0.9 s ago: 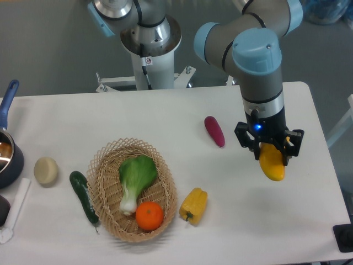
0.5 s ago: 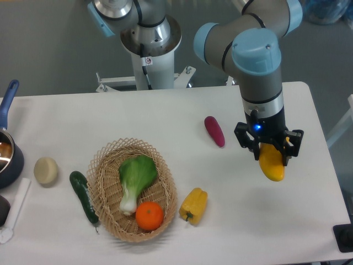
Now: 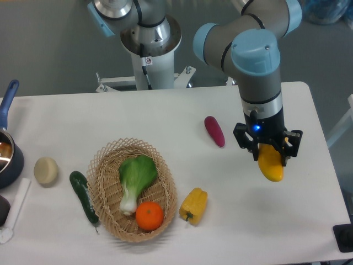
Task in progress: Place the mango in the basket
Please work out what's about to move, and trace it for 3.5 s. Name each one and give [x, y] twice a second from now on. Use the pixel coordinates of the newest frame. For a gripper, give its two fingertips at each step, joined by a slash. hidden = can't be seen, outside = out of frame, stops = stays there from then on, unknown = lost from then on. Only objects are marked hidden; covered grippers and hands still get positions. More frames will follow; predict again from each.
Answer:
yellow mango: [271, 161] [266, 165] [239, 183] [186, 193] [133, 189] [111, 193] stops
gripper: [275, 161]/[256, 158] [270, 165]/[252, 162] [250, 185]/[232, 184] [193, 197]/[175, 196] [134, 196]/[117, 191] [123, 193]/[97, 185] [128, 193]/[99, 185] [225, 180]/[192, 176]

